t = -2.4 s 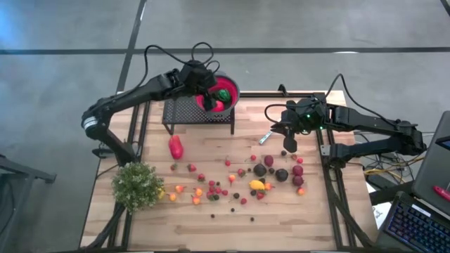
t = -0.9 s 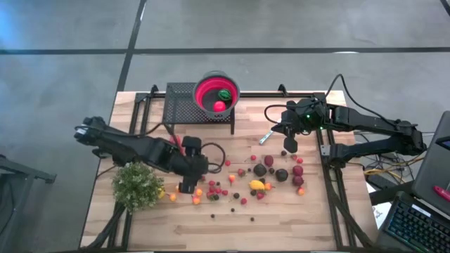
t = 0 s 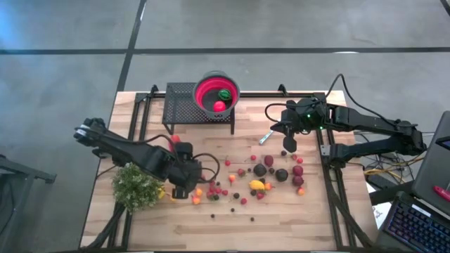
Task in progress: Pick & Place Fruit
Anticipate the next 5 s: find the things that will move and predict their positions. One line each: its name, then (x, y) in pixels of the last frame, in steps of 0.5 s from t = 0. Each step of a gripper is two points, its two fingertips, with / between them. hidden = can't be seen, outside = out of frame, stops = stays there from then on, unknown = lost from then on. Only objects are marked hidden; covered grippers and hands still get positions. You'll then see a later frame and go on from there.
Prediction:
robot's left gripper: (194, 165)/(193, 180) (193, 179)/(191, 193) (184, 179)/(184, 193) (183, 183)/(184, 196) (181, 184)/(182, 196) (181, 184)/(182, 196) (182, 187)/(183, 196) (182, 190)/(182, 196) (186, 190)/(186, 197) (214, 160)/(215, 167) (218, 91)/(223, 98)

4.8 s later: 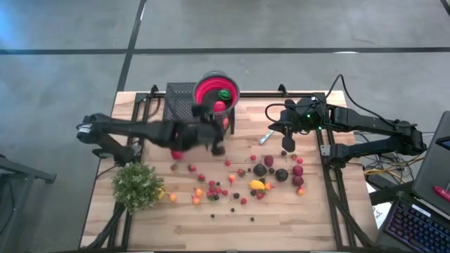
peach-colored cherry: (225, 122) (217, 85) (213, 89) (205, 101) hidden (209, 108) stops
robot's left gripper: (222, 117)/(226, 125) (213, 80)/(218, 86) (210, 85)/(215, 90) (209, 80)/(217, 91) (212, 84)/(219, 96) (216, 106)/(221, 119) (212, 131)/(215, 144) (206, 154)/(206, 168) (188, 157)/(191, 170) (174, 162)/(182, 172) (174, 163)/(183, 172)
robot's right gripper: (269, 128)/(269, 127) (269, 128)/(269, 128) (269, 128)/(269, 128) (277, 126)/(277, 126) (303, 125)/(303, 125) (325, 128)/(325, 128) (326, 135)/(326, 135) stops

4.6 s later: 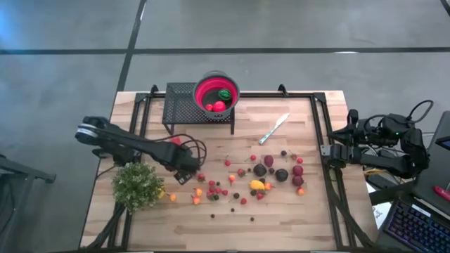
robot's left gripper: (174, 162)/(182, 172) (175, 162)/(183, 172) (176, 163)/(182, 169) (178, 165)/(180, 167) (182, 171)/(182, 171) (219, 148)/(220, 148) (221, 96)/(221, 96) (211, 82)/(211, 82) (211, 83)/(216, 88) (211, 88)/(216, 96) (209, 106)/(212, 115)

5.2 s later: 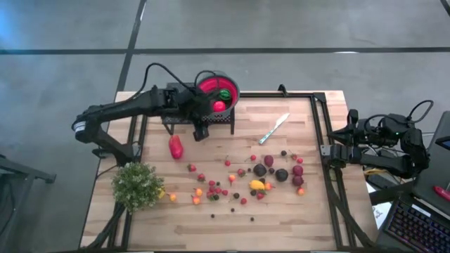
red strawberry: (191, 168) (191, 168) (191, 168) (191, 168) (191, 168) (191, 168) (191, 168) (204, 156) (217, 143) (230, 130) (227, 110)
robot's left gripper: (208, 113)/(210, 122) (200, 134)/(201, 143) (191, 152)/(191, 159) (188, 160)/(188, 166) (185, 162)/(185, 168) (189, 163)/(189, 169) (188, 166)/(188, 170) (188, 168)/(188, 168) (205, 166)/(205, 166) (224, 134)/(224, 134) (218, 95)/(218, 95)

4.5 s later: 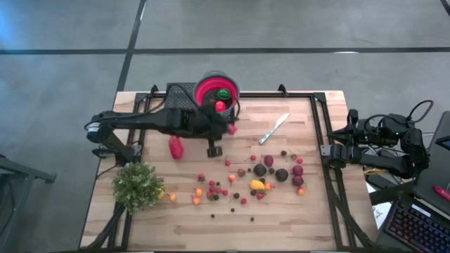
red strawberry: (231, 129) (226, 109) (221, 89) (218, 84) (206, 101) hidden hidden (206, 101) stops
robot's left gripper: (224, 130)/(224, 131) (217, 93)/(217, 93) (211, 82)/(211, 82) (213, 86)/(213, 86) (211, 87)/(212, 89) (206, 83)/(210, 91) (209, 103)/(212, 113) (207, 148)/(205, 159) (191, 175)/(190, 185) (180, 190)/(179, 201) (178, 191)/(177, 200)

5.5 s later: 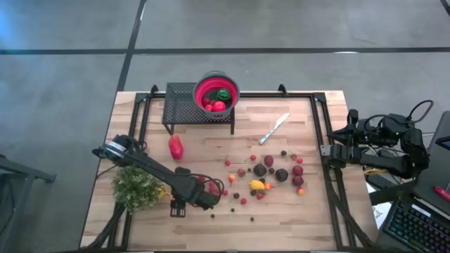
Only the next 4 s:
robot's left gripper: (178, 192)/(177, 202) (175, 195)/(174, 205) (175, 195)/(174, 205) (173, 195)/(173, 204) (174, 198)/(174, 203) (184, 198)/(184, 204) (223, 158)/(223, 164) (233, 99)/(236, 105) (217, 82)/(221, 86)

